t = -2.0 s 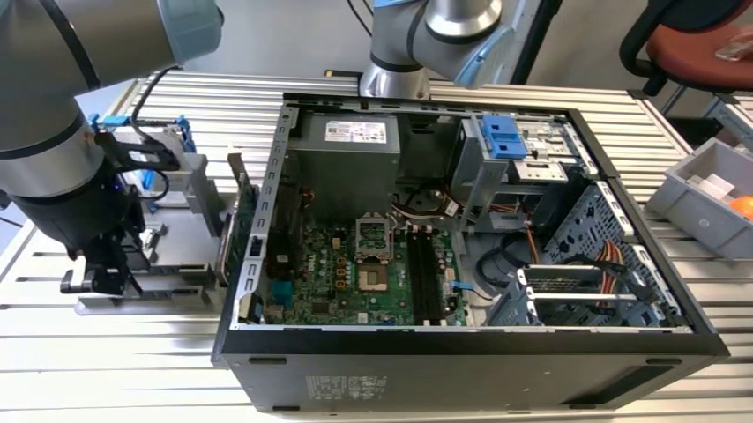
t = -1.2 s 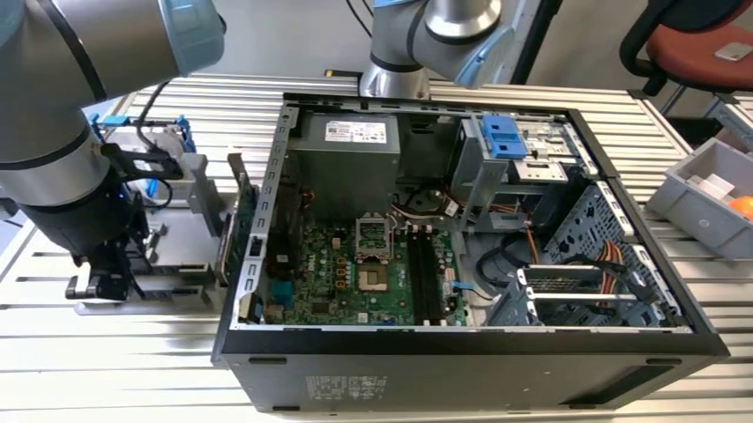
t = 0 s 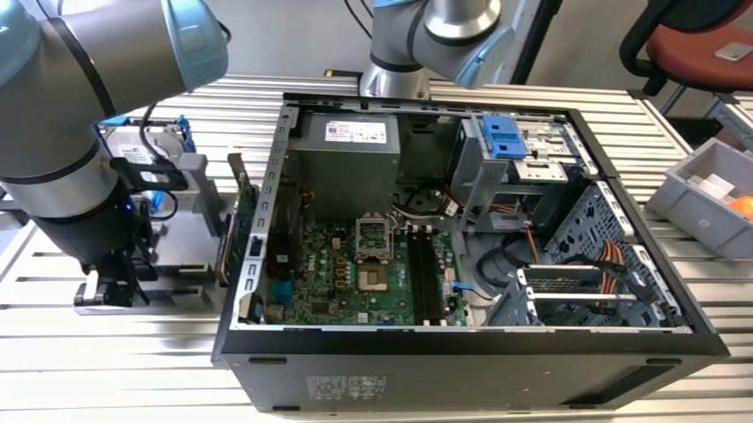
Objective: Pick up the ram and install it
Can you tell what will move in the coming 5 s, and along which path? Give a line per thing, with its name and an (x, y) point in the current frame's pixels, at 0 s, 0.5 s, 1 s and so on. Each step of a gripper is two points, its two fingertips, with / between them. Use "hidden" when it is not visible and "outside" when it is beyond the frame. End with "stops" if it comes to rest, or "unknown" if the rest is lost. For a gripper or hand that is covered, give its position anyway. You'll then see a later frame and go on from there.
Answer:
gripper: (149, 257)/(128, 320) (150, 259)/(129, 322) (151, 260)/(130, 323) (151, 260)/(130, 323) (152, 258)/(132, 321) (152, 258)/(132, 321) (150, 271)/(137, 311) (146, 293)/(146, 293) stops

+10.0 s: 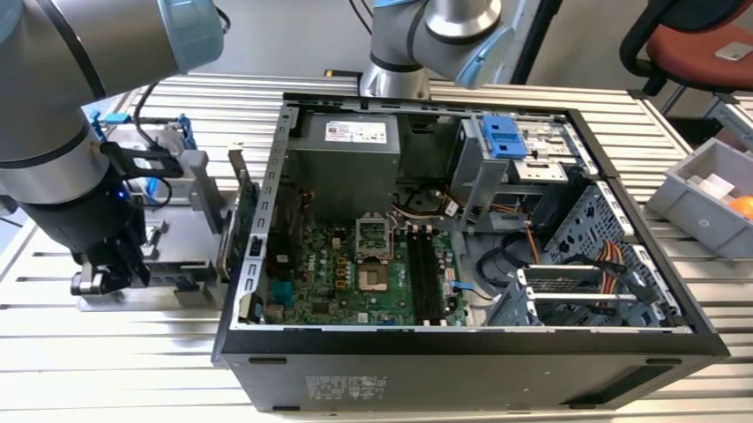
RAM stick: (138, 280) (136, 279) (134, 277) (133, 276) (131, 275) (131, 274) (129, 272) (128, 271) stops
gripper: (138, 282)/(138, 282) (137, 281)/(137, 281) (136, 279)/(136, 279) (135, 277)/(135, 277) (134, 276)/(134, 276) (133, 275)/(133, 275) (132, 274)/(132, 274) (131, 272)/(131, 272) stops

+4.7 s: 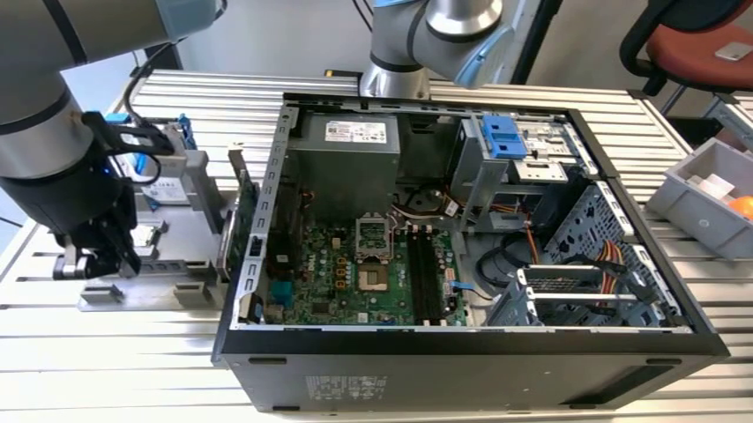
RAM stick: (125, 268) (124, 267) (123, 265) (122, 264) (121, 263) (119, 261) (118, 259) (116, 257) (115, 255) stops
gripper: (129, 269)/(129, 269) (128, 268)/(128, 268) (126, 267)/(126, 267) (125, 265)/(125, 265) (124, 264)/(124, 264) (123, 262)/(123, 262) (122, 260)/(122, 260) (121, 259)/(121, 259) (119, 257)/(119, 257) (118, 255)/(118, 255) (116, 252)/(116, 252)

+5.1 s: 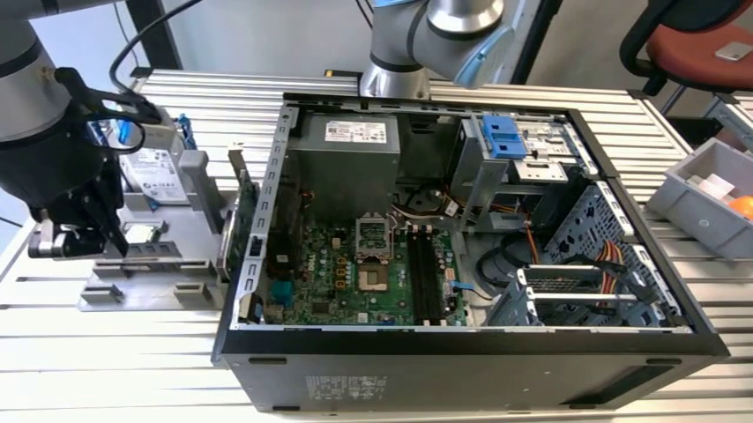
RAM stick: (112, 250) (110, 248) (109, 246) (107, 243) (106, 240) (105, 237) (103, 236) (101, 232) (98, 227) (93, 222) (90, 216)
gripper: (115, 252)/(115, 252) (113, 249)/(113, 249) (110, 245)/(110, 245) (108, 242)/(108, 242) (106, 240)/(106, 240) (106, 238)/(106, 238) (104, 236)/(104, 236) (103, 233)/(103, 233) (100, 228)/(100, 228) (96, 223)/(96, 223) (91, 217)/(91, 217)

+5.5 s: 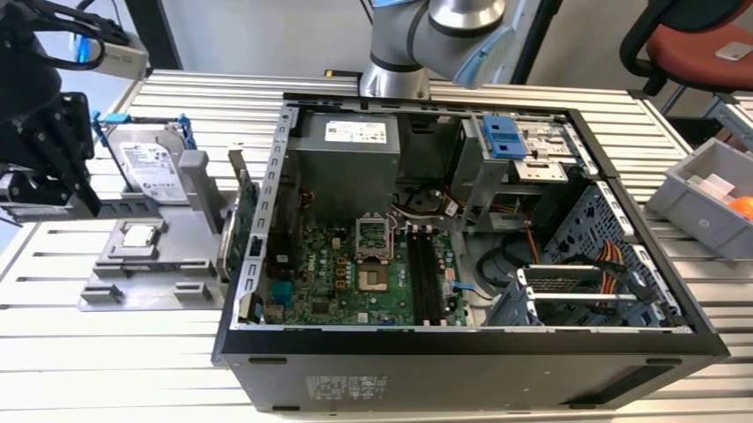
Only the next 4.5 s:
RAM stick: (86, 210) (83, 206) (80, 202) (89, 202) (98, 202) (106, 202) (112, 202) (115, 202) (122, 202) (126, 202)
gripper: (86, 210)/(86, 210) (82, 204)/(82, 204) (80, 202)/(80, 202) (85, 202)/(85, 202) (98, 202)/(98, 202) (111, 202)/(111, 202) (119, 202)/(119, 202) (121, 202)/(121, 202) (124, 202)/(124, 202) (135, 202)/(135, 202)

